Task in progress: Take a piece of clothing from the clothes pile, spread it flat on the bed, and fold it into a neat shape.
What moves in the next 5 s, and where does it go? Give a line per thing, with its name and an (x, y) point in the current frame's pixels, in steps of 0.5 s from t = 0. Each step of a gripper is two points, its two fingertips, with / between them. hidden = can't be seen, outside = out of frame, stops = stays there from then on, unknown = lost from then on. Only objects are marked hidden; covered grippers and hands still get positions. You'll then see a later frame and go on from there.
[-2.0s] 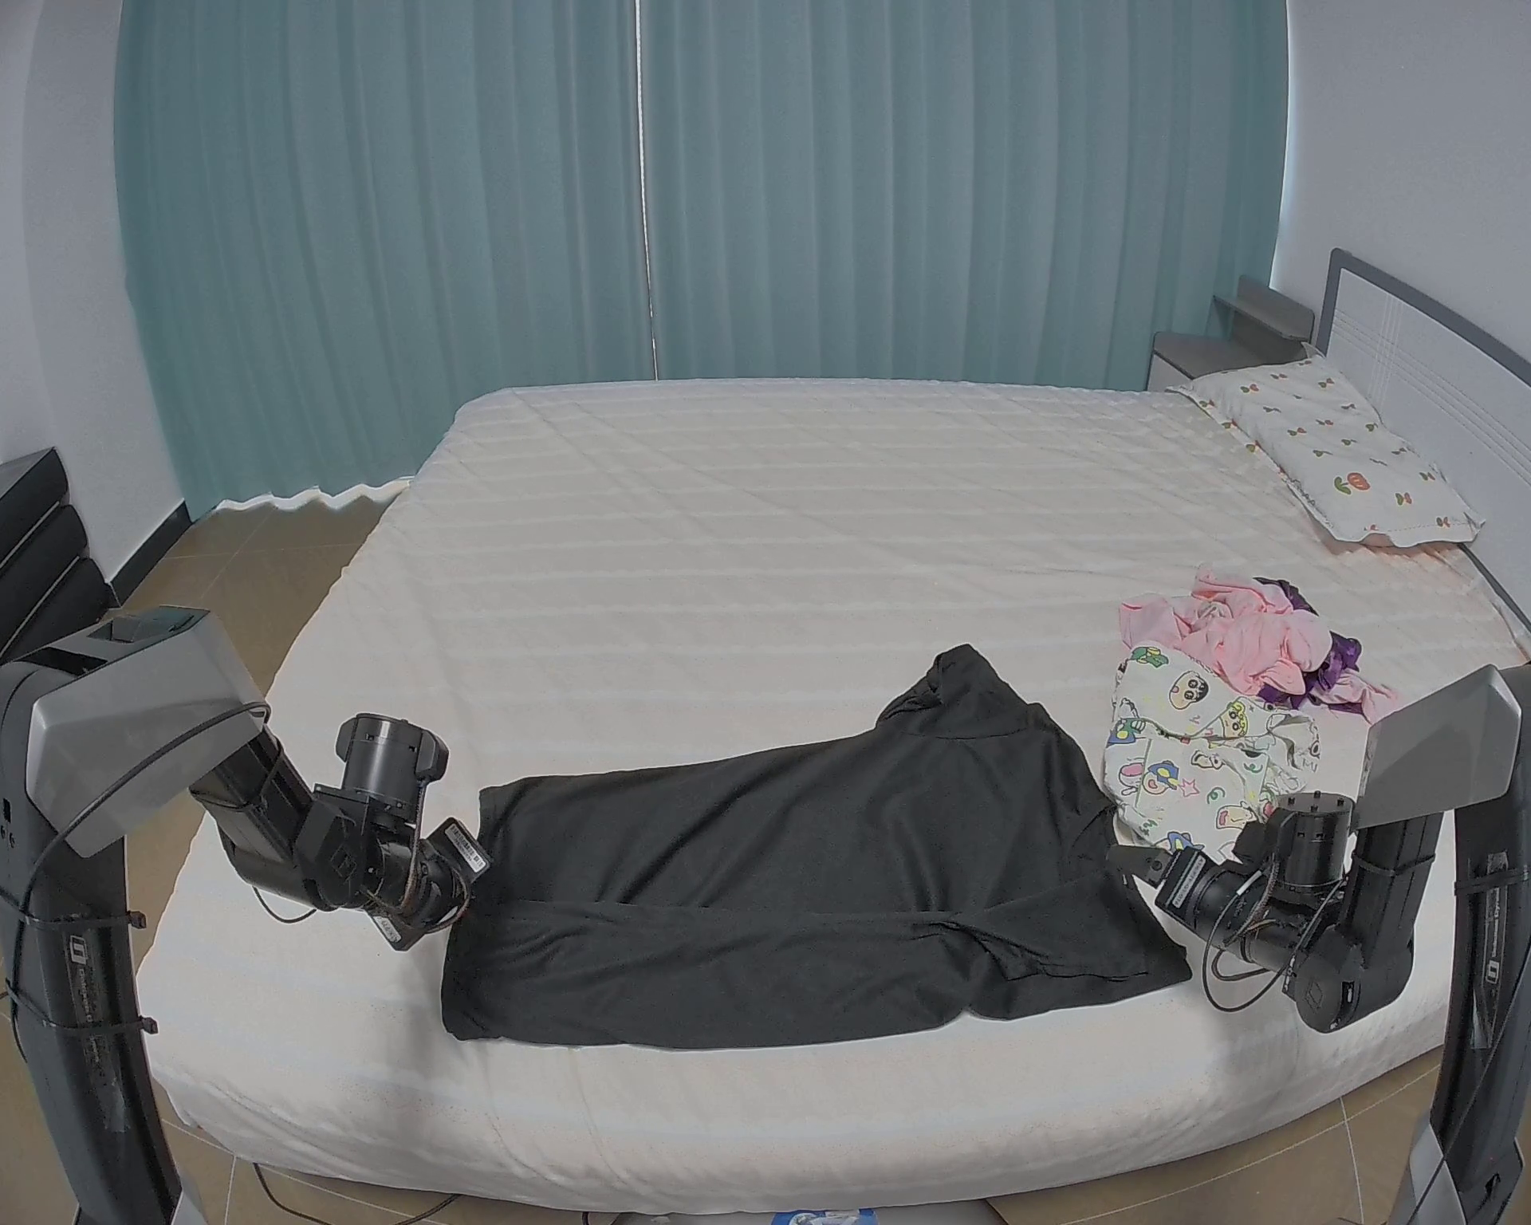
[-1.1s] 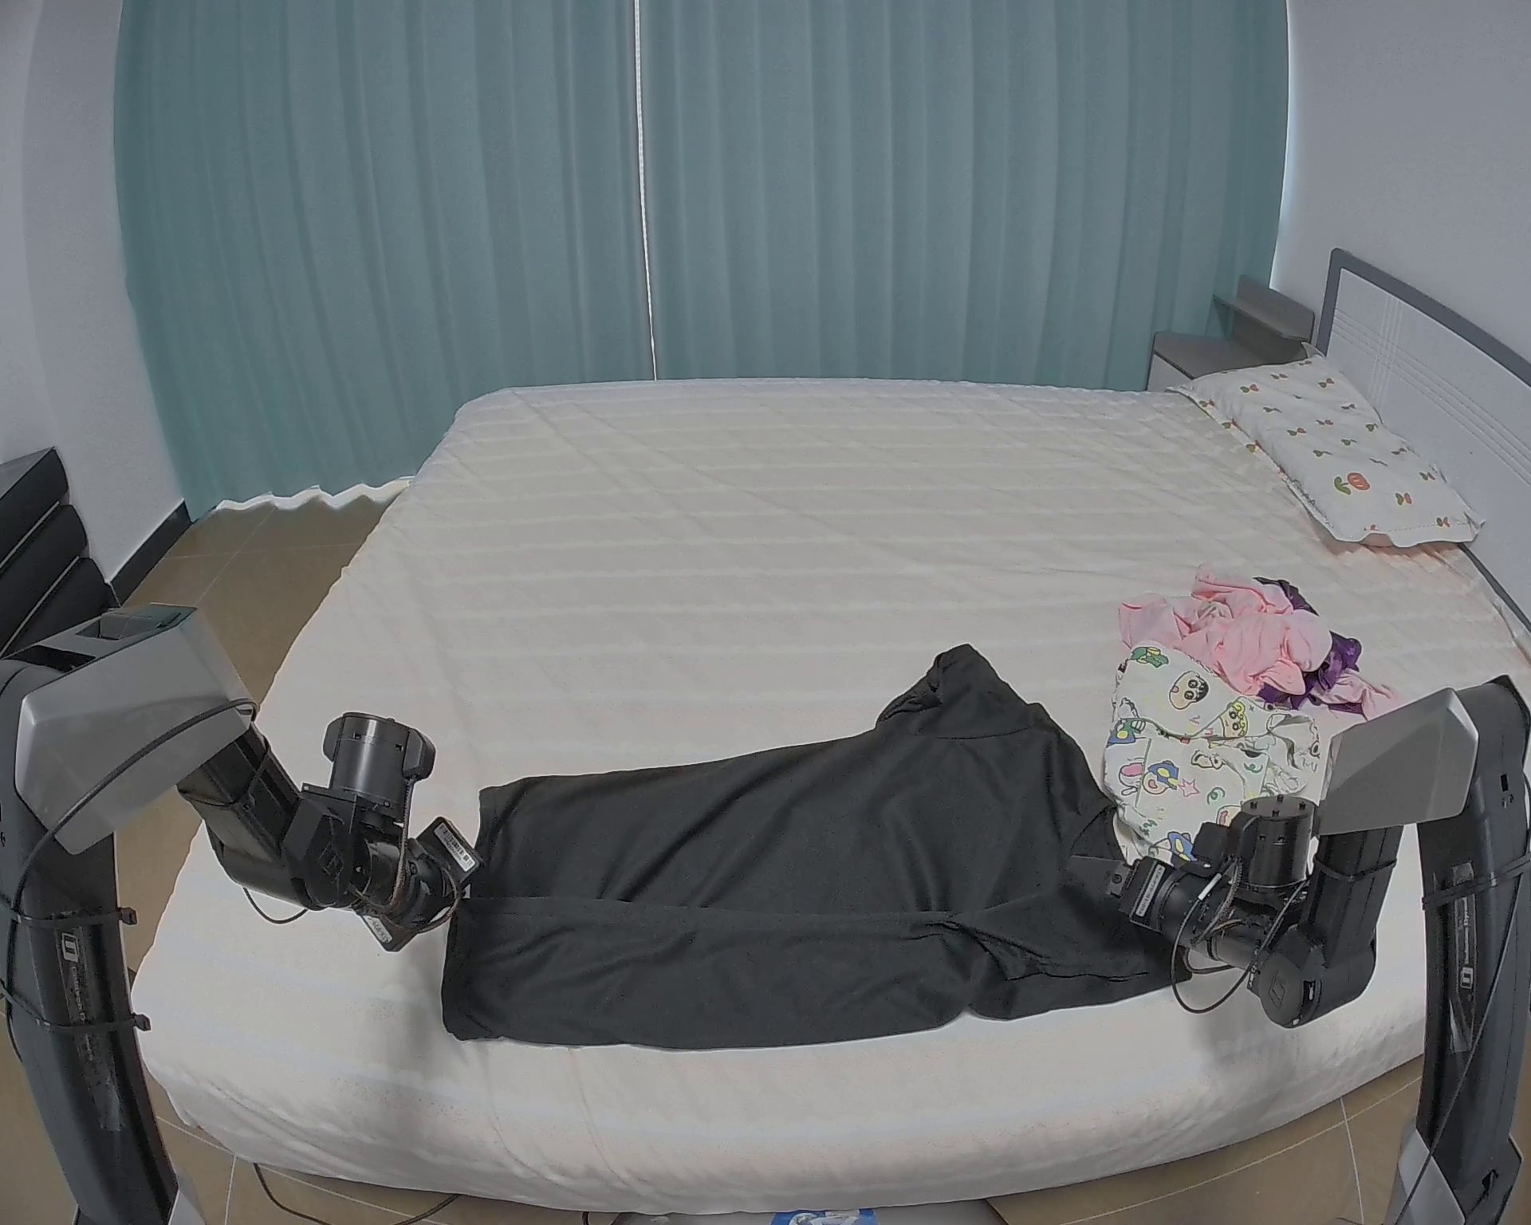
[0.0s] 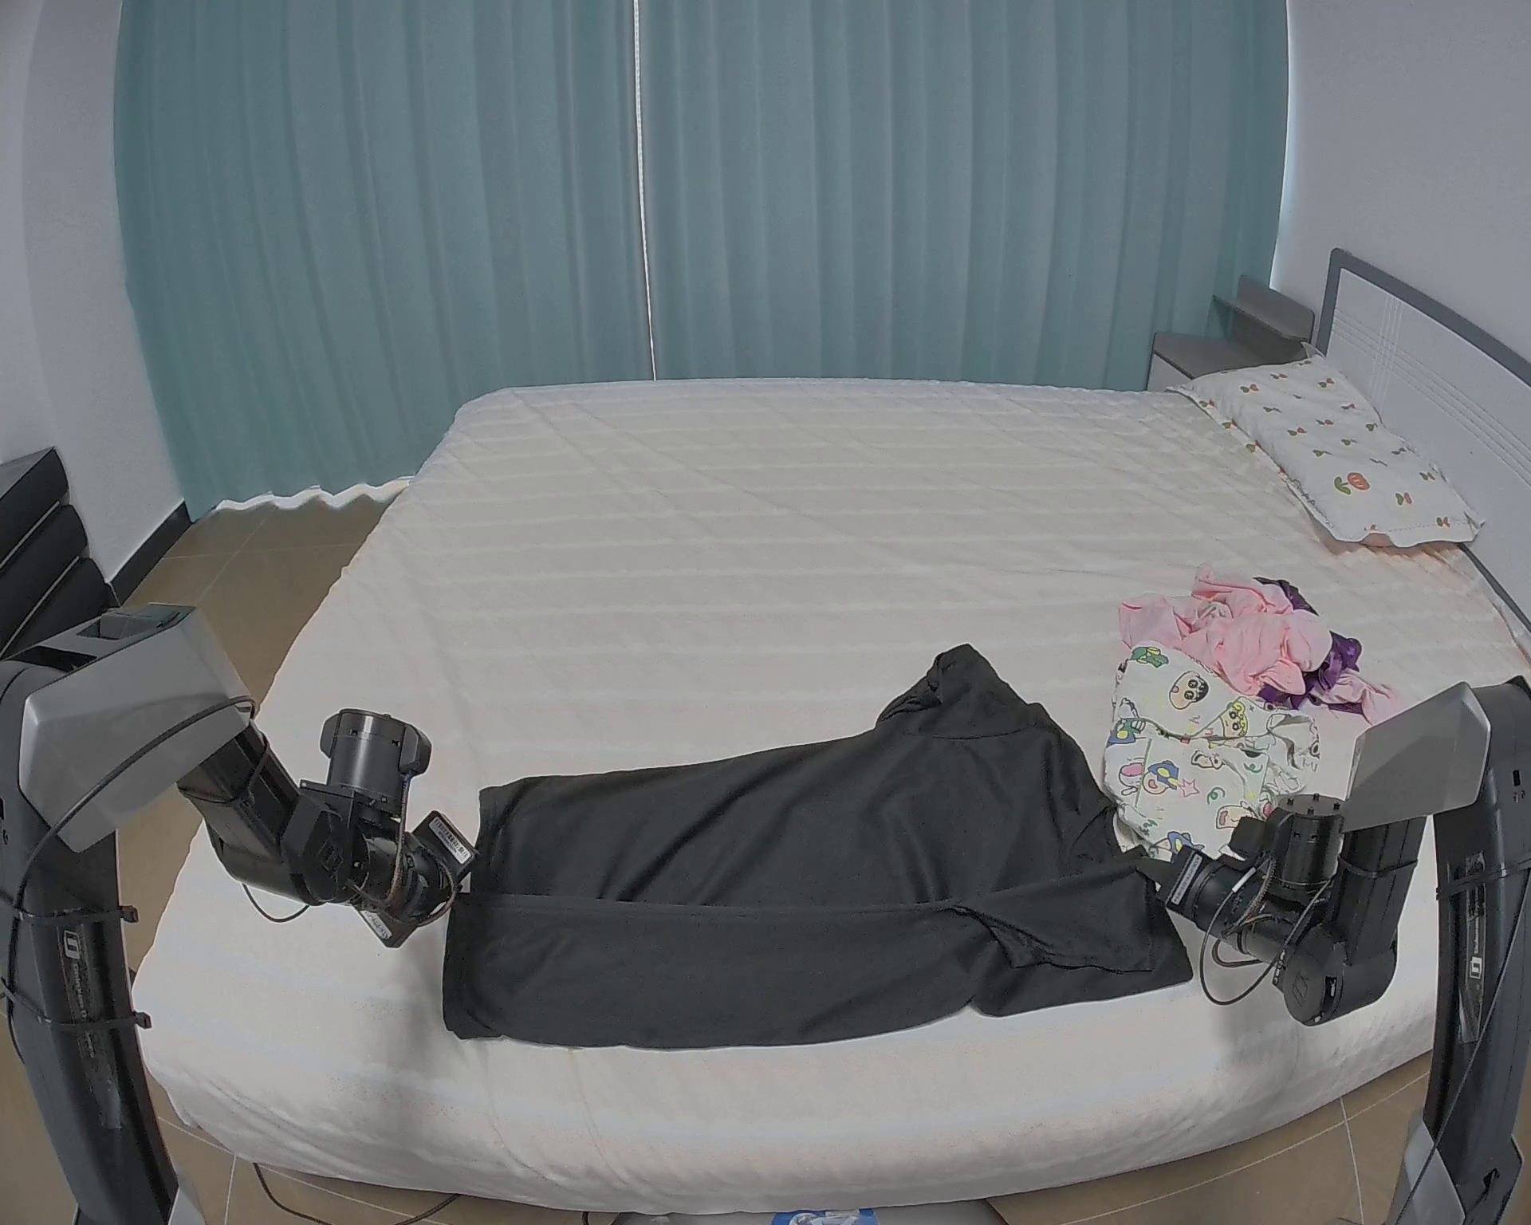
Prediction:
black T-shirt: (837, 878) (837, 878) (837, 878) (837, 878) (838, 871) (839, 837) stops
robot's left gripper: (454, 889)/(458, 885) (451, 884)/(455, 880) (423, 921)/(492, 853) (430, 943)/(504, 872) (437, 990)/(514, 925) (436, 993)/(517, 932) (454, 975)/(538, 920) (481, 952)/(486, 949) stops
robot's right gripper: (1146, 855)/(1149, 857) (1143, 843)/(1146, 845) (1106, 829)/(1162, 859) (1143, 838)/(1197, 881) (1146, 873)/(1192, 933) (1141, 883)/(1190, 943) (1138, 888)/(1188, 946) (1129, 883)/(1181, 940) (1121, 871)/(1175, 927) (1122, 881)/(1150, 908) (1142, 901)/(1144, 904)

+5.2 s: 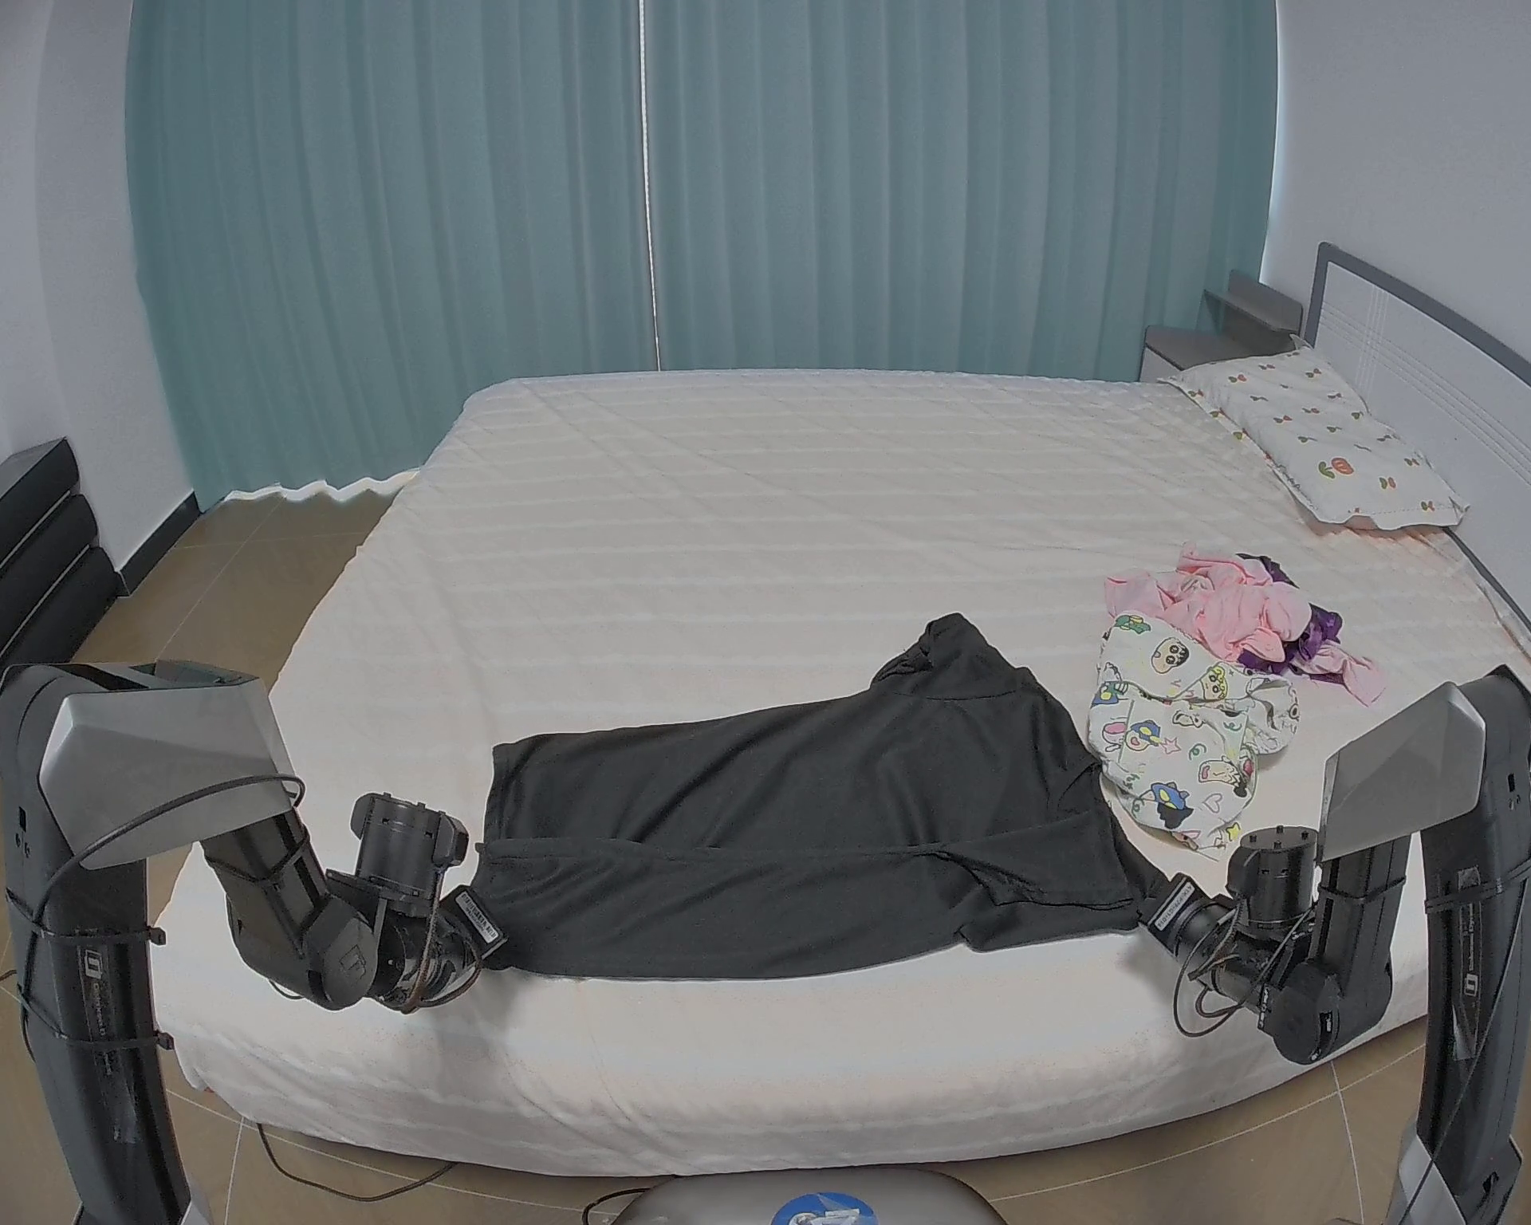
black T-shirt: (840, 828) (838, 835) (836, 842) (834, 853) (834, 866) (833, 880) stops
robot's left gripper: (468, 948)/(473, 944) (451, 936)/(455, 932) (436, 956)/(441, 954) (421, 992)/(427, 990) (398, 1025)/(450, 1011) (391, 1008)/(485, 965) (432, 961)/(508, 892) stops
robot's right gripper: (1150, 900)/(1153, 903) (1167, 896)/(1170, 899) (1177, 907)/(1180, 910) (1179, 957)/(1182, 959) (1163, 983)/(1185, 993) (1172, 916)/(1236, 956) (1133, 868)/(1187, 913) (1084, 851)/(1140, 885) (1102, 881)/(1108, 884) (1121, 861)/(1124, 862) (1103, 844)/(1154, 874)

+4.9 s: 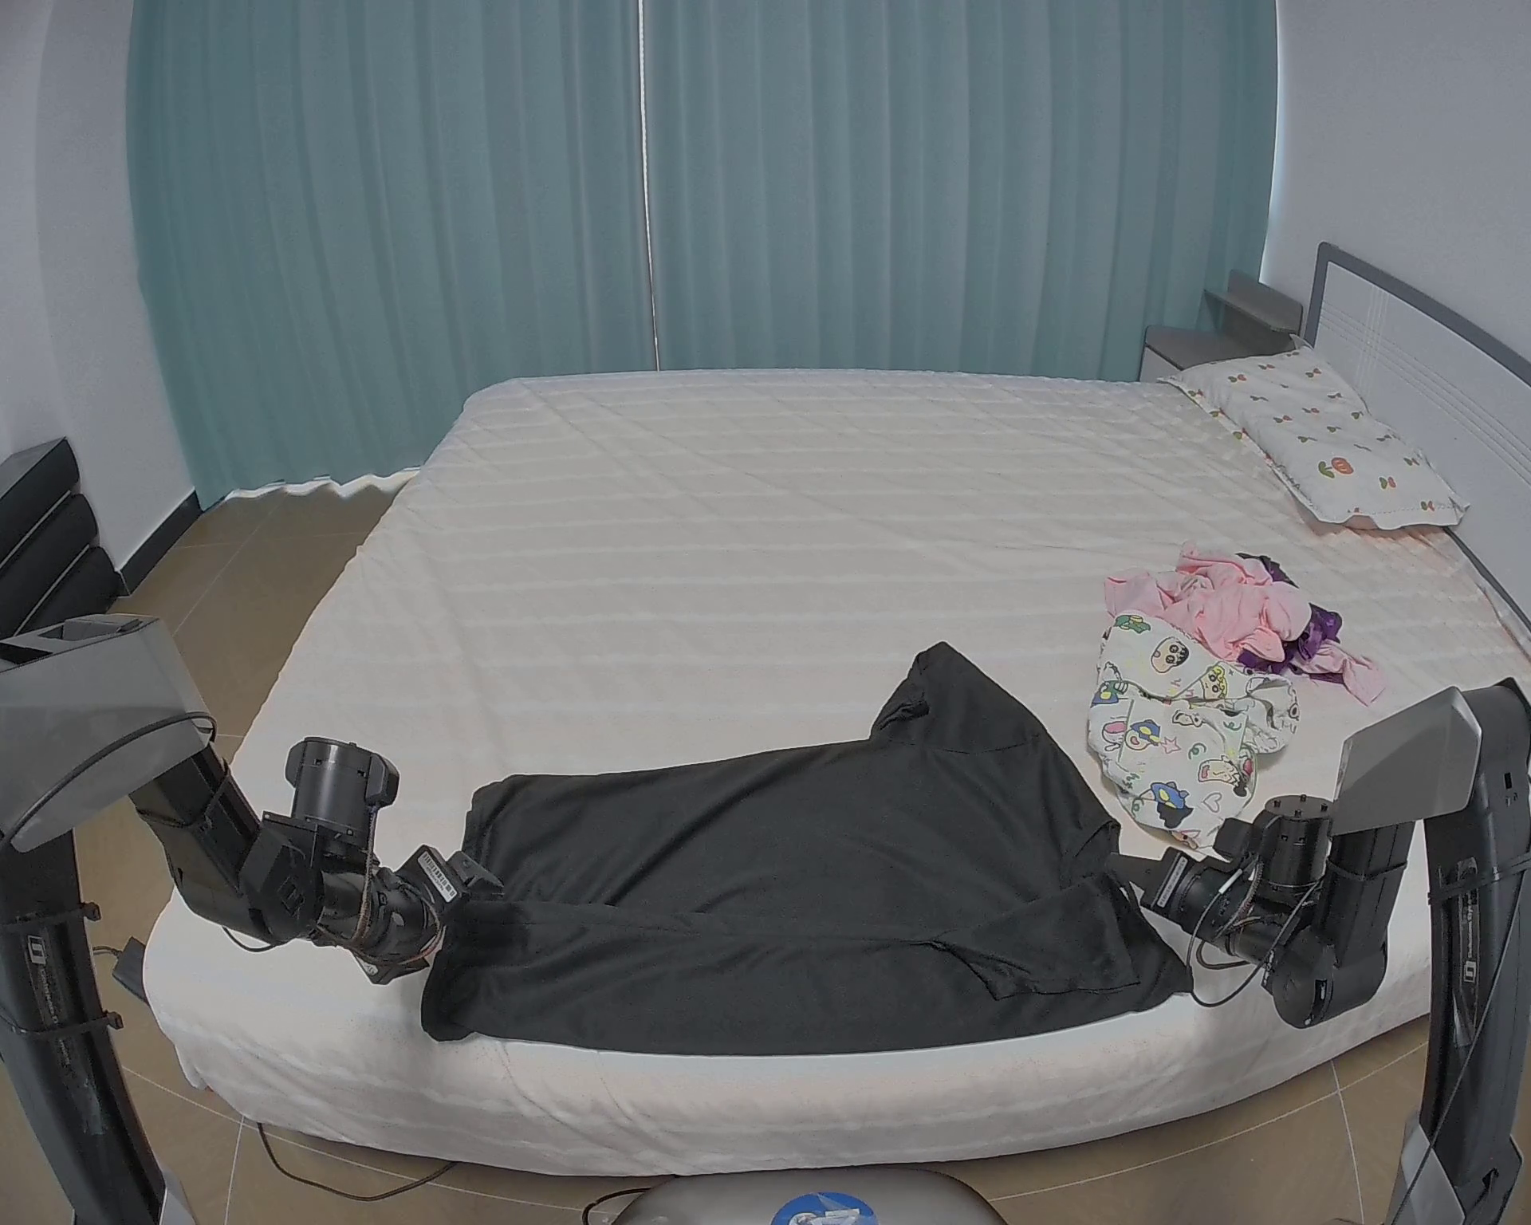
black T-shirt: (832, 885) (832, 885) (832, 906) (832, 927) (831, 953) stops
robot's left gripper: (428, 958)/(499, 888) (428, 945)/(492, 867) (428, 942)/(491, 865) (416, 923)/(478, 846) (418, 901)/(479, 824) (437, 862)/(510, 807) (470, 863)/(475, 859) (457, 826)/(461, 822) (456, 843)/(460, 839) stops
robot's right gripper: (1110, 849)/(1145, 870) (1111, 843)/(1165, 878) (1111, 845)/(1165, 879) (1109, 845)/(1164, 880) (1107, 848)/(1163, 882) (1108, 846)/(1164, 880) (1108, 844)/(1164, 879) (1113, 833)/(1169, 868) (1065, 779)/(1125, 813) (1009, 740)/(1081, 765) (994, 742)/(1065, 765)

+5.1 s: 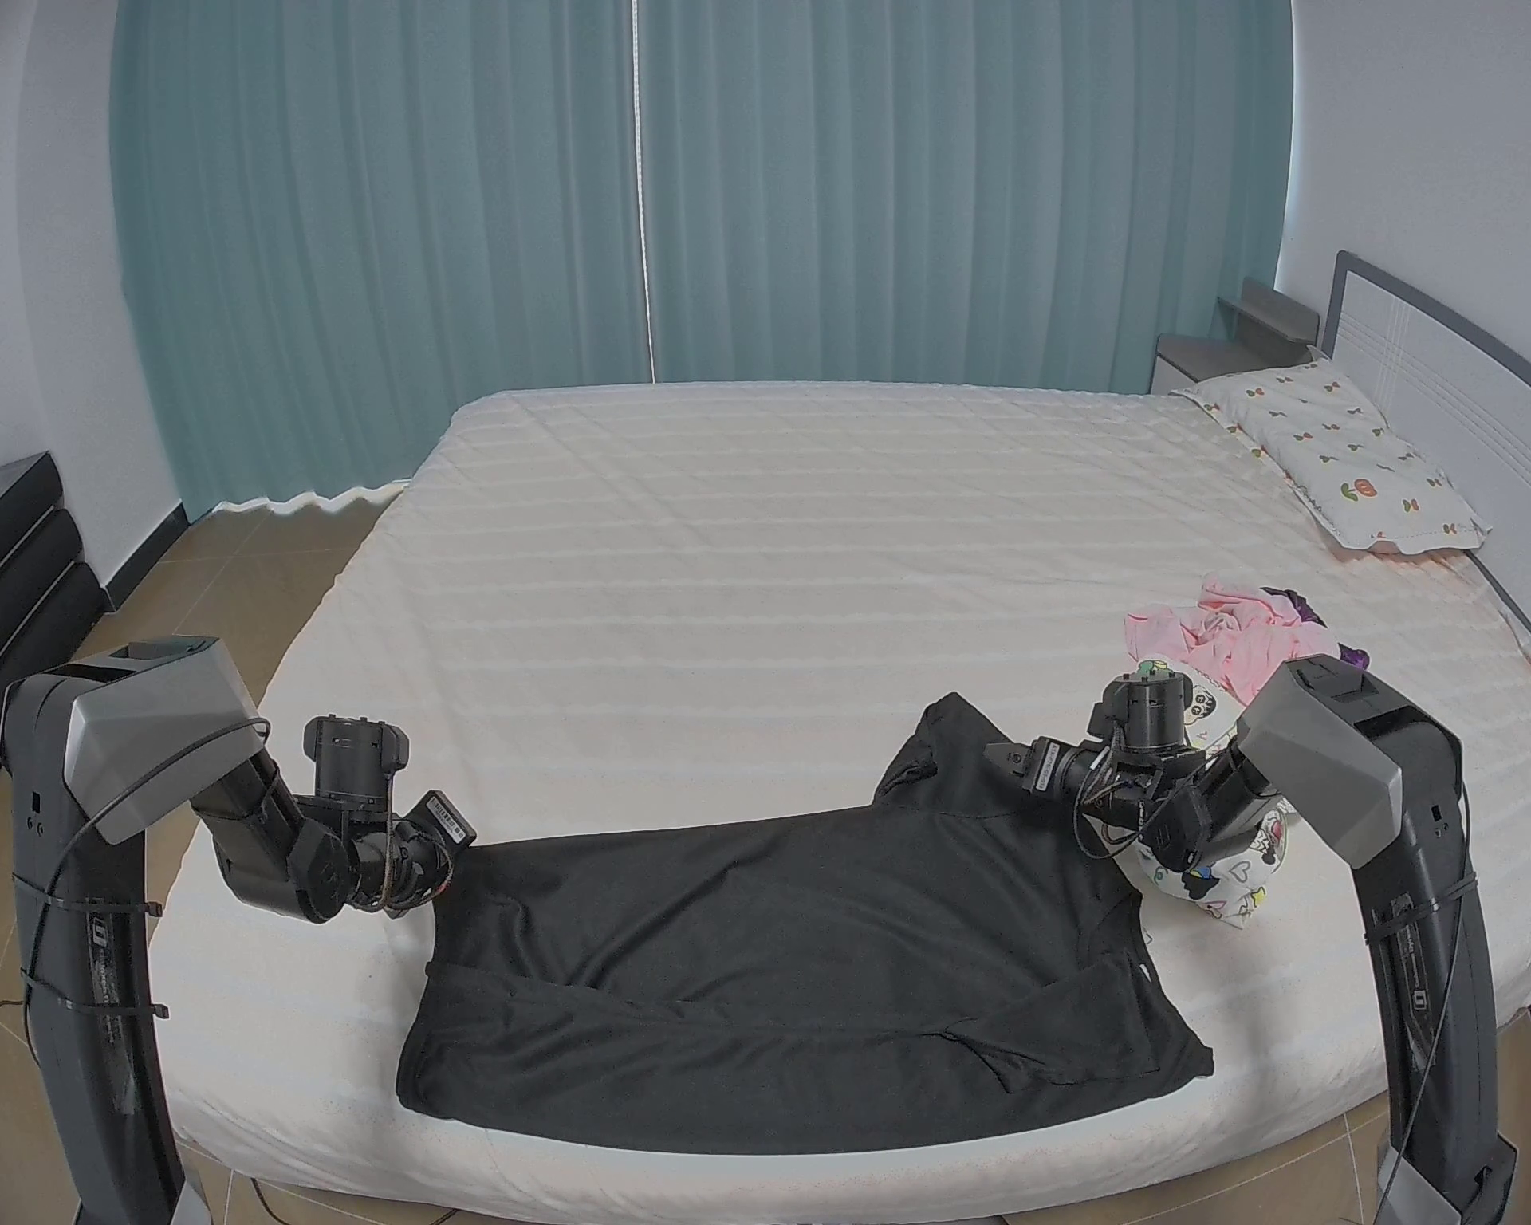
black T-shirt: (828, 959) (828, 959) (821, 954) (815, 949) (809, 941) (803, 936) (800, 934) (797, 926) (805, 929) (809, 946) (810, 970)
robot's left gripper: (457, 850)/(462, 846) (458, 848)/(462, 844) (453, 834)/(457, 830) (442, 808)/(445, 804) (436, 805)/(440, 801) (428, 772)/(432, 768) (423, 757)/(427, 753) (416, 734)/(420, 729) (428, 750)/(432, 746) (409, 757)/(414, 754) (411, 779)/(416, 777)
robot's right gripper: (993, 745)/(1063, 768) (1034, 759)/(1037, 760) (1071, 737)/(1074, 739) (1096, 713)/(1099, 715) (1116, 705)/(1120, 707) (1113, 719)/(1116, 721) (1113, 714)/(1116, 716) (1113, 708)/(1116, 711) (1114, 703)/(1117, 706) (1125, 706)/(1128, 708) (1132, 740)/(1135, 743)

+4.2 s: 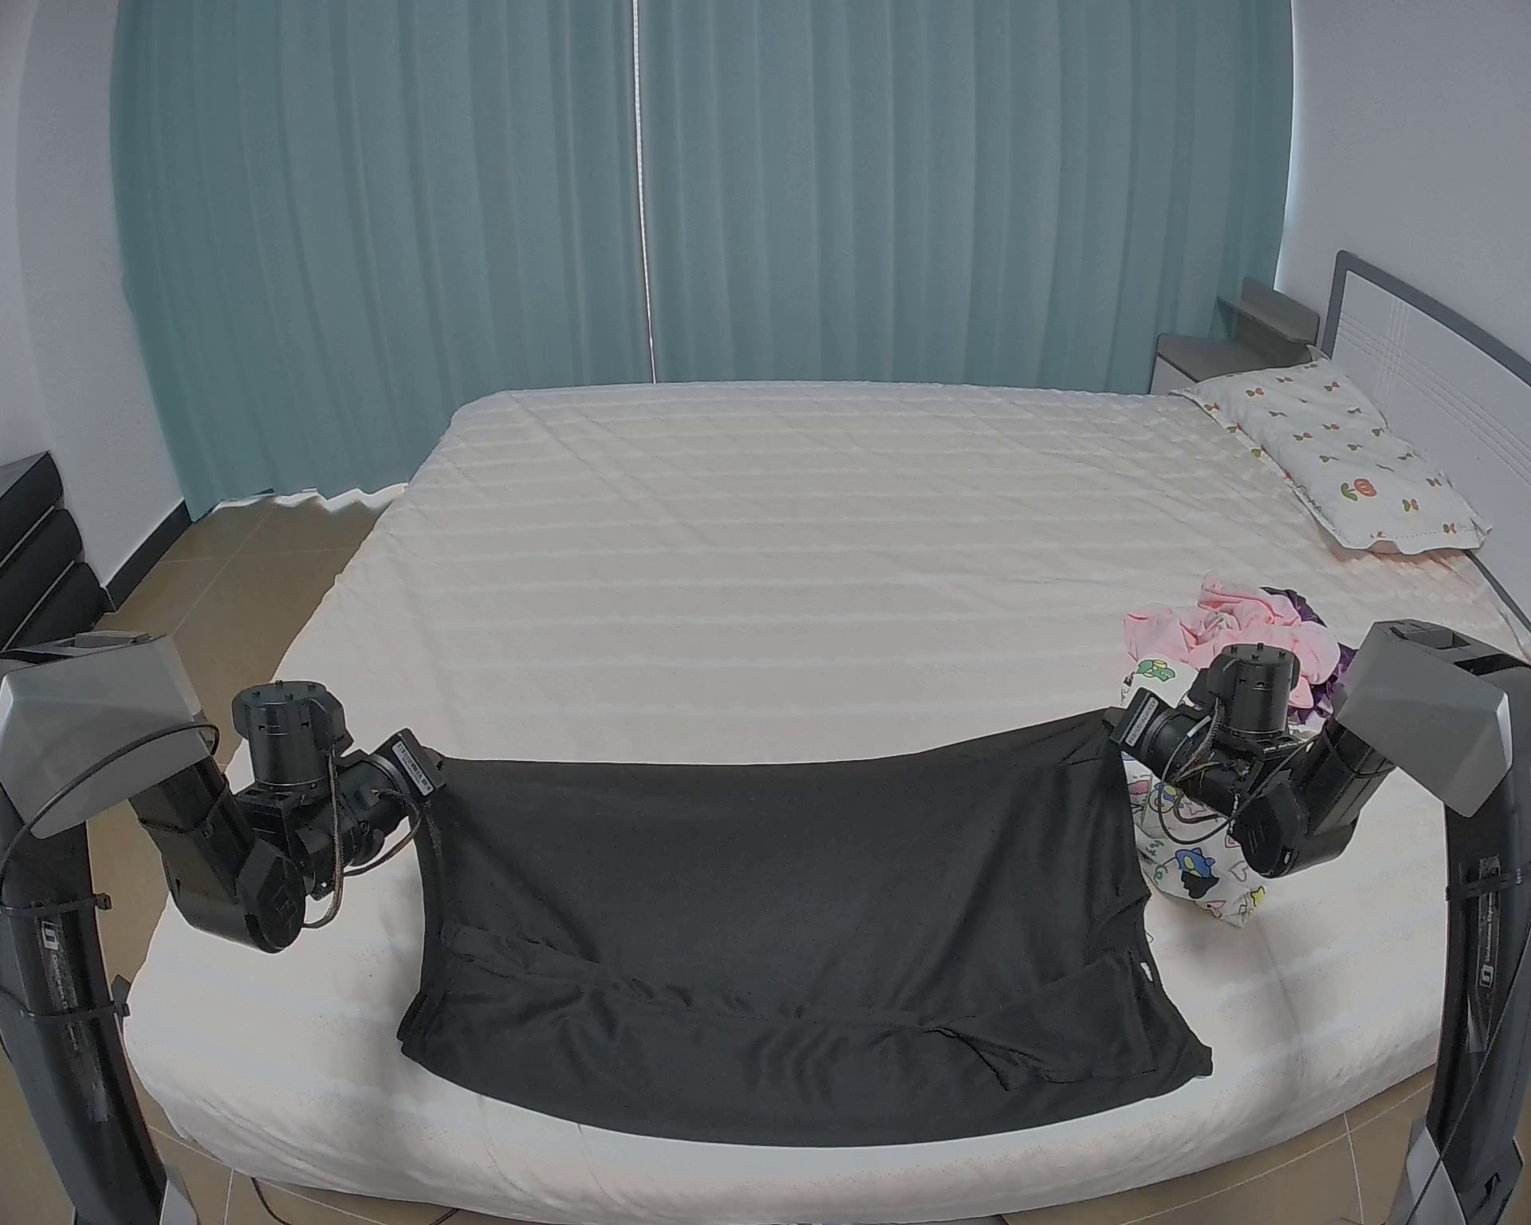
black T-shirt: (809, 931) (809, 956) (810, 980) (812, 999) stops
robot's left gripper: (426, 761)/(430, 758) (407, 758)/(411, 755) (411, 816)/(416, 814) (413, 914)/(418, 913) (405, 962)/(458, 956) (383, 951)/(456, 906) (421, 851)/(470, 771) (440, 868)/(492, 791) (439, 881)/(492, 804) (421, 901)/(486, 836) (385, 967)/(461, 904)
robot's right gripper: (1117, 709)/(1120, 711) (1128, 711)/(1131, 714) (1137, 779)/(1141, 781) (1142, 913)/(1146, 914) (1107, 937)/(1152, 944) (1096, 867)/(1157, 901) (1036, 869)/(1098, 902) (1060, 902)/(1068, 906) (1089, 905)/(1092, 906) (1072, 897)/(1129, 922) (1083, 890)/(1146, 918)

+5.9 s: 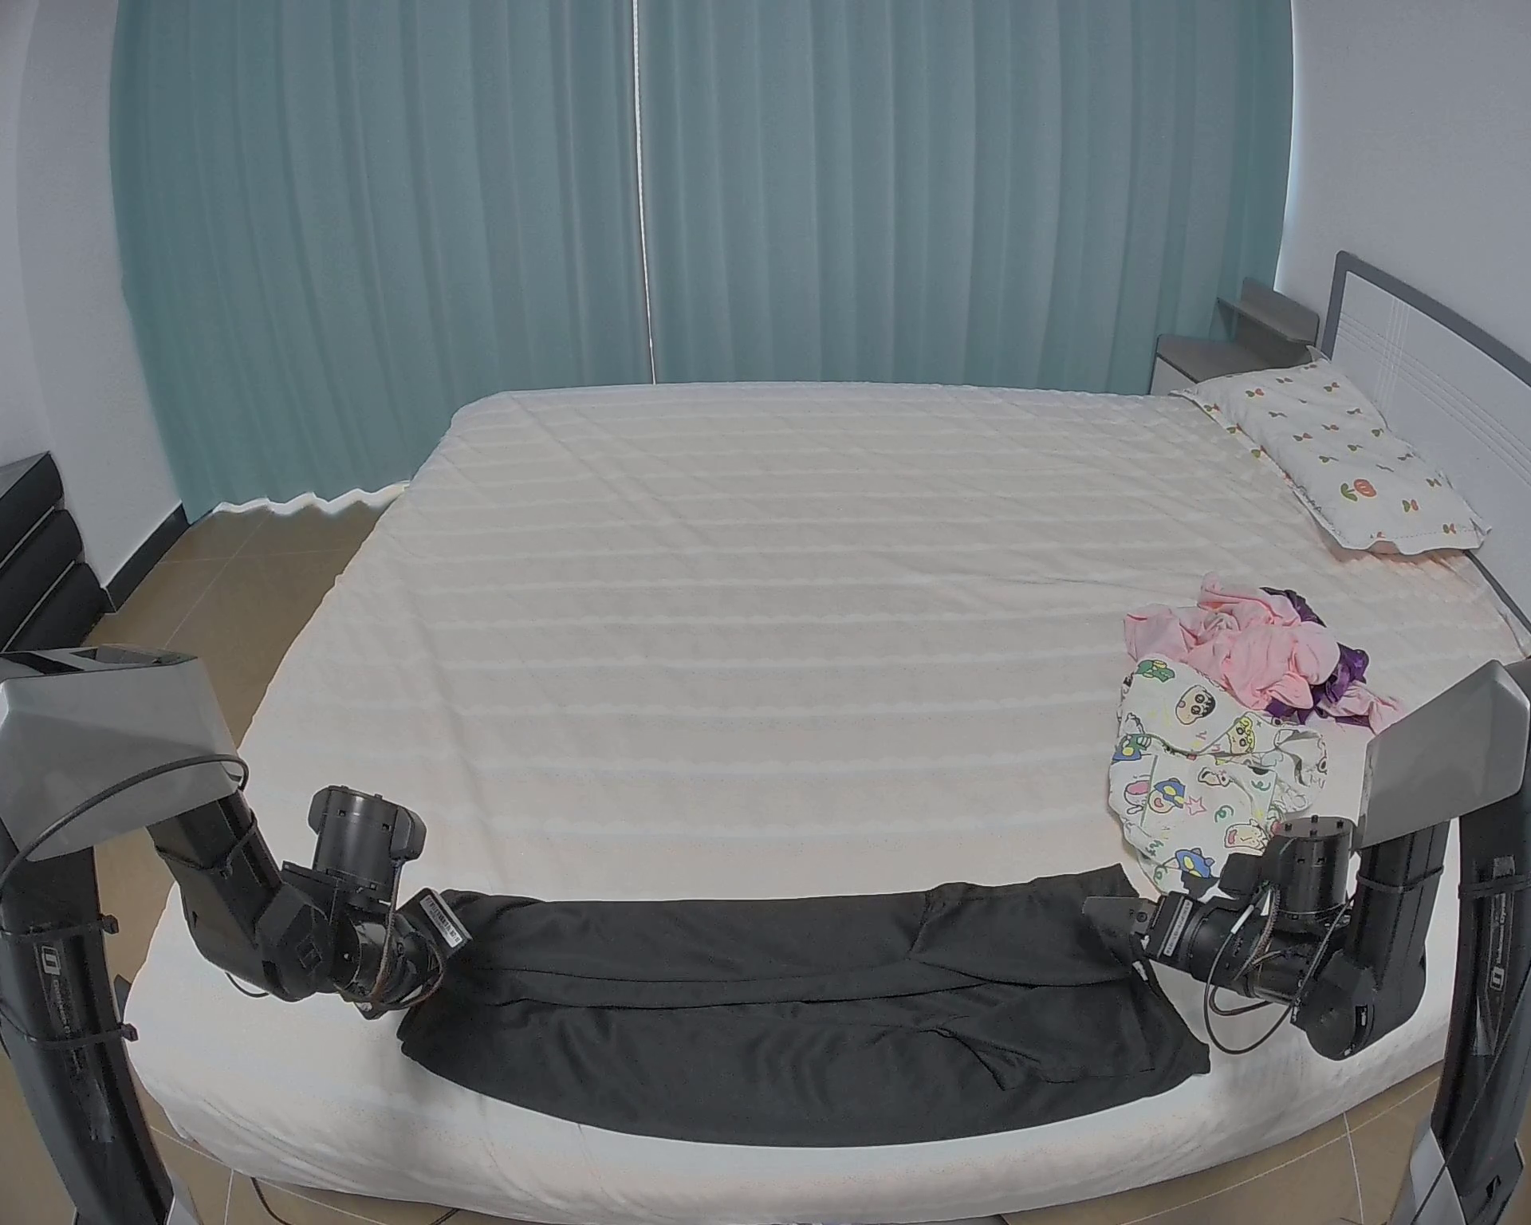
black T-shirt: (813, 1007) (813, 1005) (811, 1005) (809, 1003) (809, 1003) (805, 990) (800, 974) (801, 977) (811, 1007) stops
robot's left gripper: (436, 956)/(440, 952) (429, 891)/(432, 887) (429, 881)/(433, 877) (425, 868)/(428, 863) (425, 867)/(428, 862) (425, 865)/(429, 861) (422, 782)/(425, 776) (415, 836)/(419, 832) (439, 917)/(444, 914) (437, 950)/(443, 948) (410, 972)/(465, 954)
robot's right gripper: (1095, 895)/(1157, 925) (1074, 904)/(1133, 945) (1063, 946)/(1128, 992) (1059, 940)/(1132, 984) (1048, 935)/(1123, 981) (1079, 949)/(1083, 952) (1103, 802)/(1105, 806) (1107, 870)/(1110, 873) (1109, 939)/(1113, 941) (1108, 965)/(1112, 967) (1085, 968)/(1130, 983)

